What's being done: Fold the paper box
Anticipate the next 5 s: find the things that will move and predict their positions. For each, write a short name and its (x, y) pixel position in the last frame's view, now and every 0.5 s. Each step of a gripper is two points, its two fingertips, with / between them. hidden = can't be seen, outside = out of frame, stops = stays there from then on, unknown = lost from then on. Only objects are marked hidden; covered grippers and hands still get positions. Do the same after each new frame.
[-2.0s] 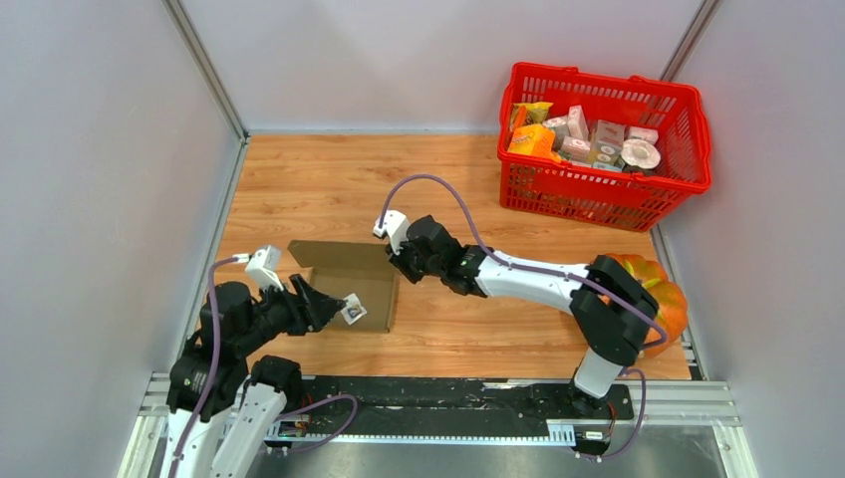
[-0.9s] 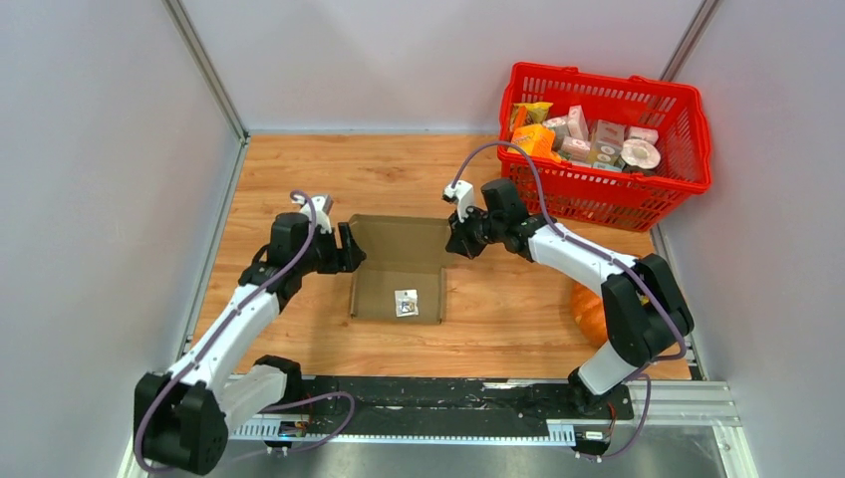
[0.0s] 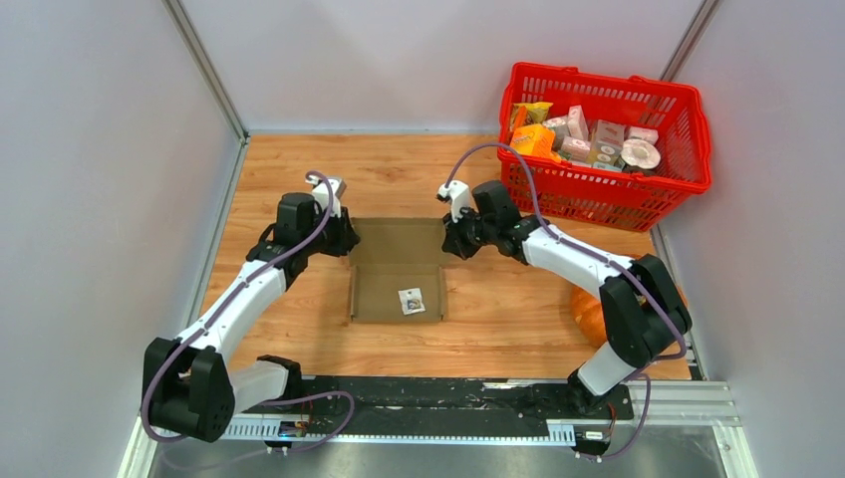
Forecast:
brown cardboard box: (399, 271) (400, 262) (402, 261) (406, 272) (406, 278) (408, 280) (408, 282) (408, 284) (407, 288) stops
small white packet: (411, 301) (416, 291) (421, 288) (425, 293) (424, 296) (424, 289) (423, 289) (422, 291) (420, 294) (418, 298) hidden
robot's left gripper: (355, 238)/(358, 238) (355, 234)/(355, 234) (359, 236)/(359, 236) (363, 247)/(363, 247) (362, 254)/(362, 254) (367, 266)/(367, 266) (366, 270)/(366, 270) (366, 271)/(366, 271) (365, 272)/(365, 272) (365, 273)/(365, 273) (357, 289)/(369, 290)
robot's right gripper: (443, 248)/(443, 248) (439, 231)/(440, 230) (444, 237)/(444, 237) (445, 246)/(446, 246) (444, 254)/(446, 254) (453, 285)/(482, 279) (445, 271)/(479, 259) (412, 279)/(430, 247) (409, 274)/(417, 251) (409, 270)/(410, 262) (413, 270)/(414, 268)

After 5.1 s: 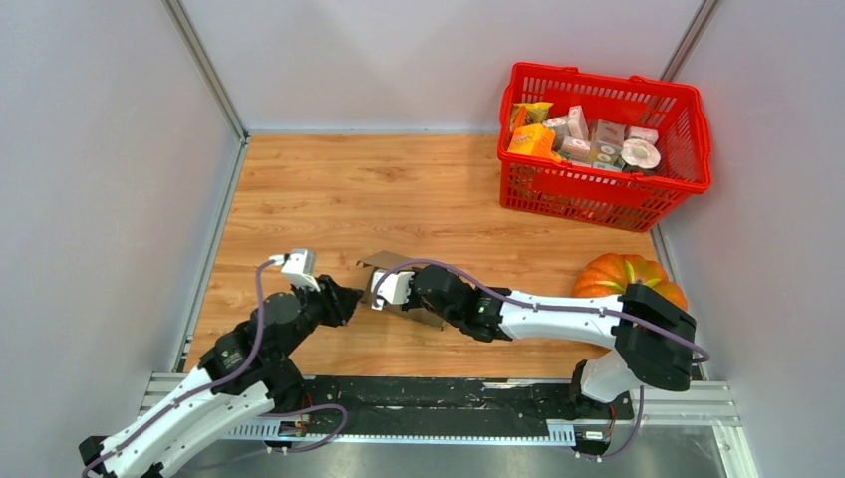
robot's left gripper: (353, 289)/(362, 289) (364, 261)/(368, 261) (390, 300)/(390, 300) (390, 304)/(390, 304) (387, 302)/(390, 302) (380, 298)/(382, 298) (377, 299)/(379, 299) (353, 291)/(370, 289) (355, 290)/(370, 285) (356, 290)/(374, 284) (365, 294)/(381, 288)
robot's right gripper: (412, 272)/(413, 269) (412, 295)/(415, 284) (417, 330)/(434, 303) (416, 315)/(421, 311) (425, 323)/(428, 323) (434, 318)/(437, 319) (444, 309)/(449, 308) (449, 306)/(459, 305) (452, 294)/(460, 296) (457, 292)/(459, 293) (460, 293)/(461, 294)

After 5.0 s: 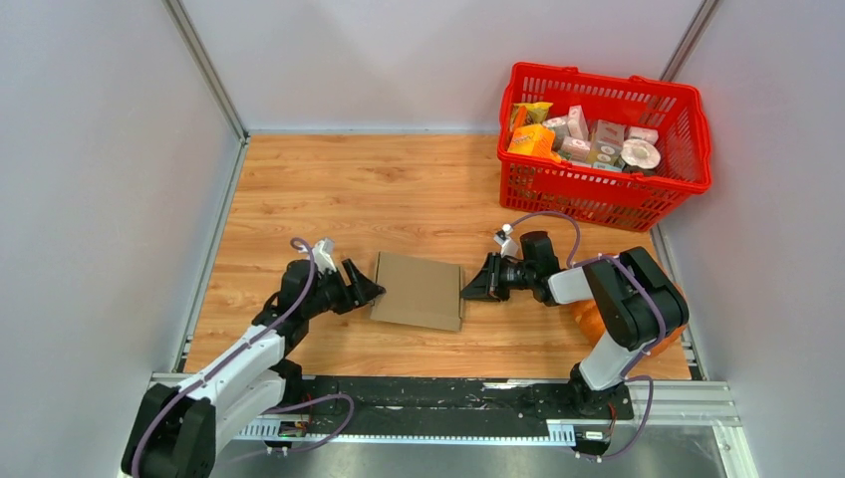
robot's left gripper: (366, 295)/(382, 288) (387, 286)/(392, 282) (377, 294)/(382, 288) (375, 305)/(377, 297) (376, 305)/(376, 296) (352, 298)/(362, 286) (347, 284)/(354, 282) (366, 271)/(374, 273) (374, 263)/(384, 267) stops
robot's right gripper: (460, 293)/(461, 294) (461, 290)/(469, 295) (418, 313)/(444, 284) (417, 333)/(429, 301) (419, 318)/(424, 305) (428, 318)/(433, 307) (429, 302)/(435, 291) stops

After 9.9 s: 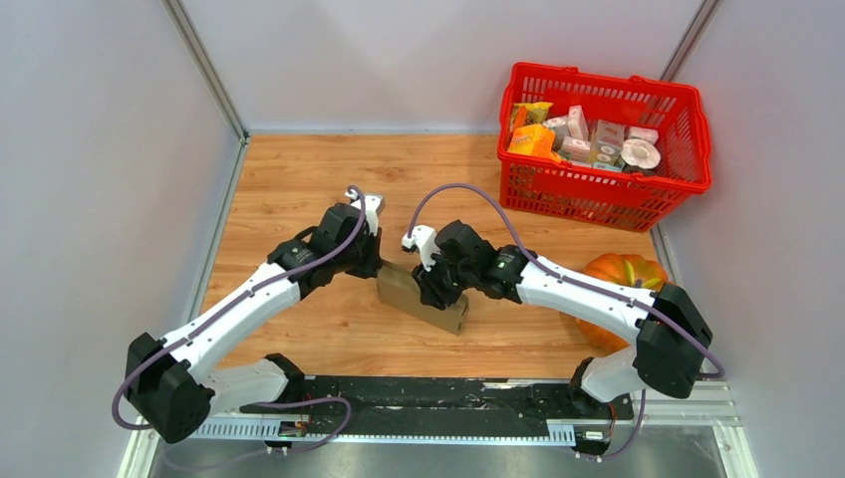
robot's right gripper: (423, 302)/(429, 293) (430, 313)/(450, 290) (457, 302)/(474, 294) (474, 286)/(483, 283) (469, 285)/(474, 284) (468, 280)/(469, 280) (468, 283)/(468, 283) (468, 287)/(469, 287) (465, 285)/(466, 285) (461, 289)/(467, 286) (436, 294)/(457, 267)

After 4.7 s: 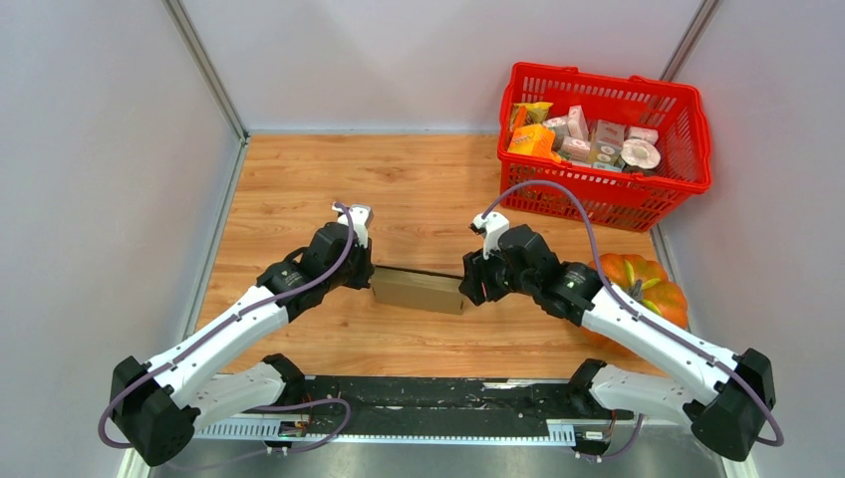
robot's left gripper: (373, 270)/(373, 270) (374, 269)/(374, 269) (376, 269)/(376, 269) (376, 269)/(376, 269) (377, 271)/(377, 271) (368, 272)/(372, 273) (390, 270)/(390, 270) (380, 284)/(380, 284) (393, 257)/(393, 257) (396, 256)/(396, 256) (387, 252)/(387, 252)
robot's right gripper: (460, 289)/(477, 278) (424, 301)/(439, 270) (422, 297)/(433, 266) (422, 287)/(437, 254) (424, 284)/(433, 262) (422, 281)/(429, 264) (420, 279)/(425, 267) (432, 278)/(449, 257) (436, 256)/(441, 255) (438, 275)/(438, 275) (450, 259)/(450, 259)

